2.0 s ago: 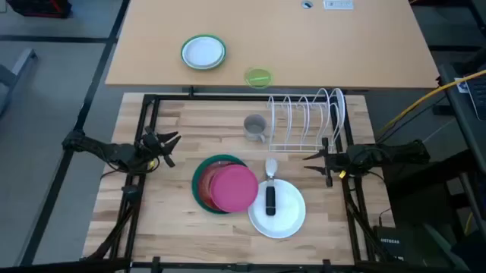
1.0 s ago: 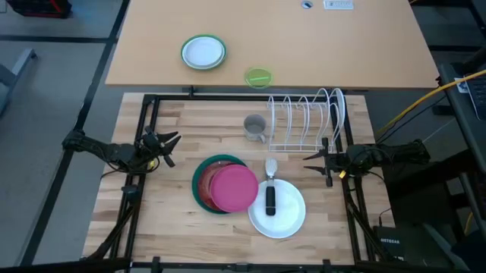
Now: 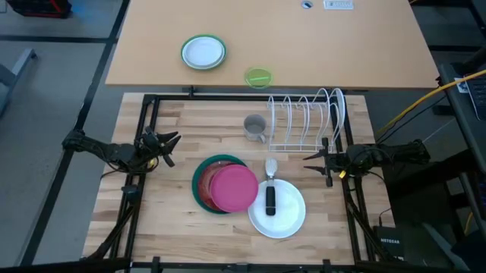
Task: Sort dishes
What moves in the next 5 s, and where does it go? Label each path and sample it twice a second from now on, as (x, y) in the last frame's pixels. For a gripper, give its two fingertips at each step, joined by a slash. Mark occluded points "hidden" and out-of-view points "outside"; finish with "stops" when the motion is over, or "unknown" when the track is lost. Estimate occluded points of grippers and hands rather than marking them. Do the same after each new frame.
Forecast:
pink plate: (234, 188) (234, 188) (234, 188) (234, 188) (234, 188) (234, 188) (234, 188) (234, 188) (232, 180) (251, 163) (267, 137)
robot's left gripper: (178, 133)/(181, 136) (180, 135)/(182, 138) (195, 161)/(195, 164) (218, 185)/(217, 189) (222, 194)/(221, 198) (224, 189)/(222, 196) (220, 199)/(215, 210) (221, 198)/(218, 205) (226, 201)/(226, 201) (250, 188)/(250, 188) (261, 147)/(261, 147)
robot's right gripper: (304, 166)/(303, 160) (304, 165)/(303, 159) (303, 160)/(303, 154) (303, 160)/(303, 154) (303, 160)/(303, 154) (303, 160)/(303, 154) (303, 160)/(304, 154) (303, 160)/(304, 154) (303, 160)/(303, 154) (309, 156)/(309, 149) (311, 158)/(311, 152)

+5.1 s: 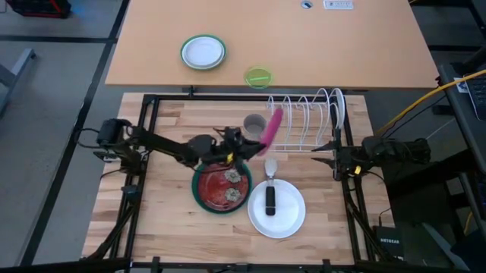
pink plate: (270, 132) (280, 114) (276, 117) (275, 122) stops
robot's left gripper: (267, 145)/(267, 145) (280, 119)/(280, 119) (278, 118)/(278, 118) (276, 118)/(279, 119) (278, 121)/(282, 125) (270, 160)/(269, 165) (211, 162)/(214, 169) (202, 166)/(204, 173) (203, 168)/(206, 174) (209, 171)/(211, 177) (213, 174)/(214, 175)

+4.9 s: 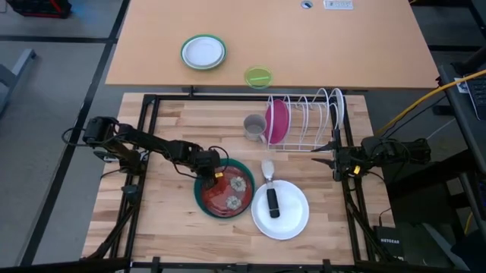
robot's right gripper: (311, 159)/(311, 153) (312, 158)/(311, 151) (312, 157)/(312, 151) (301, 167)/(300, 160) (291, 178)/(289, 172) (264, 194)/(261, 189) (250, 201)/(246, 197) (248, 197)/(244, 193) (247, 197)/(245, 195) (242, 195)/(242, 195) (242, 195)/(242, 194)

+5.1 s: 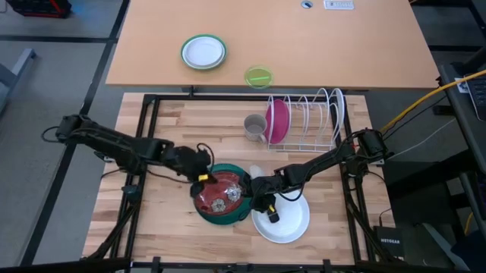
red floral plate: (219, 193) (220, 192) (221, 191) (221, 190) (219, 188) (219, 187) (218, 187) (227, 182) (237, 177) (259, 146) (279, 122)
robot's left gripper: (217, 183)/(217, 184) (212, 200)/(212, 207) (213, 207)/(211, 216) (213, 200)/(211, 209) (213, 195)/(212, 203) (213, 195)/(213, 198) (214, 195)/(214, 197) (216, 194)/(216, 196) (231, 182)/(231, 184) (247, 147)/(248, 148) (277, 124)/(277, 125)
robot's right gripper: (242, 195)/(242, 194) (243, 194)/(243, 194) (243, 195)/(243, 195) (240, 196)/(240, 196) (231, 196)/(231, 196) (231, 197)/(231, 196) (232, 201)/(229, 197) (234, 193)/(230, 187) (266, 155)/(264, 148) (300, 136)/(299, 129) (313, 135)/(312, 129)

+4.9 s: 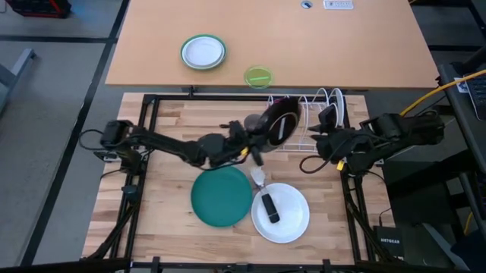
pink plate: (276, 121) (276, 121) (276, 121) (274, 119) (272, 119) (270, 118) (259, 119) stops
red floral plate: (278, 124) (283, 113) (282, 114) (281, 111) (280, 112) (279, 114) (270, 114) (270, 114) (272, 115) (278, 124) (279, 124)
white wire dish rack: (304, 124) (304, 124) (303, 123) (301, 122) (299, 122) (297, 123) (285, 125) stops
small white plate: (338, 109) (338, 109) (336, 109) (335, 109) (333, 110) (331, 111) (320, 117) (320, 117) (320, 118) (323, 121) (323, 121)
grey mug: (255, 127) hidden hidden hidden hidden hidden (238, 127) stops
robot's left gripper: (271, 128)/(272, 129) (281, 114)/(282, 114) (281, 109)/(282, 110) (279, 105)/(280, 106) (278, 104)/(279, 104) (278, 108)/(279, 108) (271, 106)/(272, 106) (271, 108)/(273, 108) (273, 111)/(275, 112) (278, 120)/(280, 121) (278, 116)/(283, 120)
robot's right gripper: (311, 136)/(309, 129) (320, 128)/(319, 121) (320, 131)/(320, 124) (313, 137)/(315, 132) (303, 141)/(305, 135) (294, 144)/(296, 139) (293, 150)/(294, 144) stops

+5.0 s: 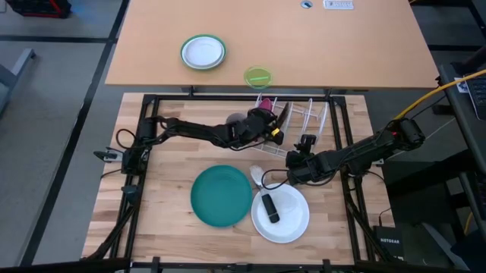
black-handled dish brush: (265, 193) (265, 193) (265, 193) (265, 193) (265, 193) (265, 193) (265, 193) (265, 193) (266, 191) (269, 188) (273, 185)
robot's left gripper: (278, 116)/(283, 120) (280, 112)/(285, 117) (282, 116)/(287, 123) (263, 150)/(264, 159) (255, 171)/(252, 179) (265, 186)/(260, 193) (264, 190)/(258, 195) (264, 188)/(258, 192) (268, 185)/(262, 187) (268, 183)/(265, 184) (268, 181)/(267, 182)
robot's right gripper: (293, 150)/(295, 145) (298, 149)/(300, 144) (302, 147)/(304, 141) (302, 152)/(302, 147) (300, 160)/(300, 154) (300, 161)/(300, 155) (301, 147)/(302, 140) (297, 153)/(298, 146) (287, 162)/(288, 155) stops

